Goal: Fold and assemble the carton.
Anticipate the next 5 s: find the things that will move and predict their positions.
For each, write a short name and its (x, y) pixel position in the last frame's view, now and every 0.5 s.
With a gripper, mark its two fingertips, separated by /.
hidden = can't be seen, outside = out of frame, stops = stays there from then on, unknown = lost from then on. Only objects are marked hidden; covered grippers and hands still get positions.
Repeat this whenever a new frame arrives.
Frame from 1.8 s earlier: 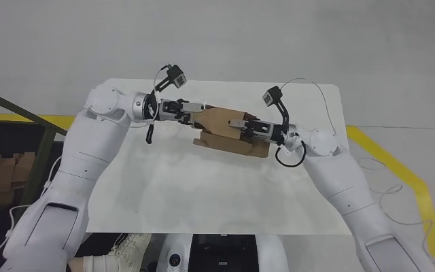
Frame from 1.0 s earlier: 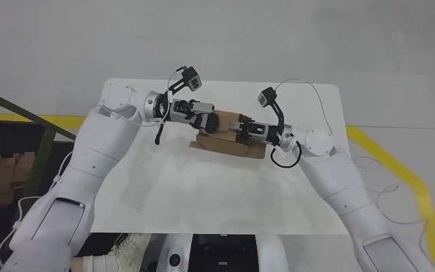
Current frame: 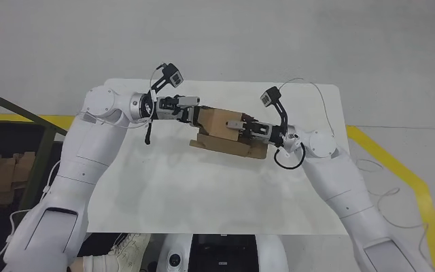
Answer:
brown cardboard carton: (228, 133) (225, 137) (223, 141) (222, 141) (225, 137) (228, 128) (231, 122) (234, 117) (235, 115) (234, 110) (237, 112)
robot's left gripper: (206, 118)/(198, 100) (206, 112)/(200, 93) (210, 112)/(206, 93) (214, 113)/(211, 96) (210, 109)/(205, 91) (210, 114)/(205, 98) (209, 120)/(205, 103) (214, 124)/(211, 109) (221, 128)/(221, 114) stops
robot's right gripper: (226, 123)/(226, 123) (222, 129)/(222, 129) (219, 134)/(219, 134) (217, 135)/(217, 135) (222, 127)/(222, 127) (224, 120)/(224, 120) (233, 108)/(233, 108) (236, 104)/(235, 104) (236, 103)/(236, 103) (230, 107)/(230, 107) (230, 106)/(229, 106)

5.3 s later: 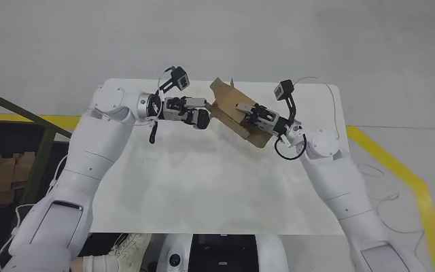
brown cardboard carton: (239, 114) (246, 126) (250, 122) stops
robot's left gripper: (209, 121)/(205, 101) (194, 111)/(188, 101) (191, 101)/(190, 106) (192, 100)/(192, 106) (195, 92)/(198, 116) (197, 87)/(205, 123) (197, 89)/(205, 124) (197, 88)/(206, 123) (188, 83)/(200, 121) (192, 96)/(195, 140) (205, 111)/(204, 155)
robot's right gripper: (236, 105)/(236, 105) (244, 120)/(244, 120) (249, 115)/(249, 115) stops

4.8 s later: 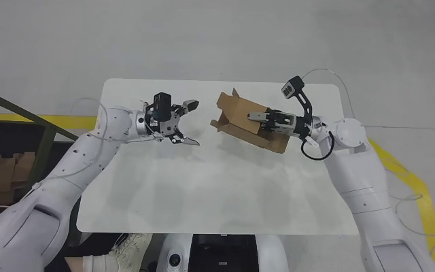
brown cardboard carton: (249, 122) (250, 123) (248, 125) (245, 126) (244, 127) (243, 128) (242, 129) (242, 130) stops
robot's left gripper: (198, 102)/(199, 146) (210, 121)/(205, 165) (220, 126)/(212, 172) (223, 126)/(214, 173) (224, 128)/(214, 175) (222, 125)/(213, 172) (223, 124)/(214, 172) (225, 128)/(218, 166) (225, 133)/(221, 157) (222, 131)/(219, 153) (221, 131)/(218, 149)
robot's right gripper: (248, 115)/(248, 115) (248, 117)/(248, 117) (244, 119)/(244, 119) (241, 123)/(240, 123) (239, 124)/(239, 124) (239, 124)/(239, 125) (238, 125)/(238, 125) (237, 126)/(237, 126) stops

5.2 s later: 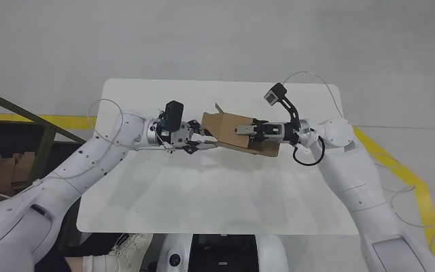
robot's left gripper: (219, 130)/(217, 149) (216, 128)/(215, 142) (221, 129)/(219, 144) (222, 132)/(220, 147) (209, 115)/(209, 137) (197, 96)/(198, 141) (213, 107)/(208, 154) (212, 116)/(204, 164) (215, 130)/(204, 179) (221, 132)/(207, 181) (219, 127)/(208, 175)

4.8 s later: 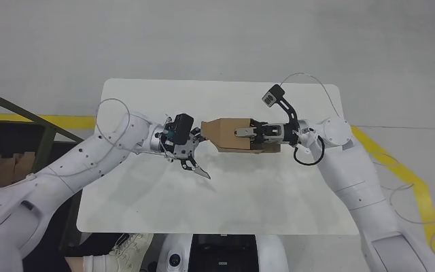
robot's left gripper: (223, 132)/(209, 180) (213, 124)/(203, 172) (199, 120)/(194, 161) (202, 118)/(198, 156) (199, 116)/(196, 147) (201, 113)/(202, 124) (202, 118)/(209, 127) (202, 122)/(209, 130) (206, 127)/(211, 136) (208, 126)/(213, 136) (206, 132)/(208, 147)

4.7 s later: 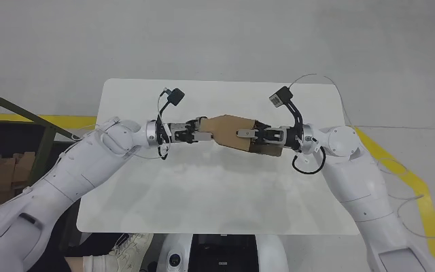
robot's left gripper: (210, 125)/(212, 137) (207, 129)/(210, 140) (216, 131)/(222, 142) (210, 127)/(214, 135) (201, 118)/(202, 124) (215, 126)/(219, 133) (208, 120)/(211, 125) (198, 117)/(199, 128) (202, 114)/(211, 125) (208, 121)/(213, 130) (207, 119)/(210, 125)

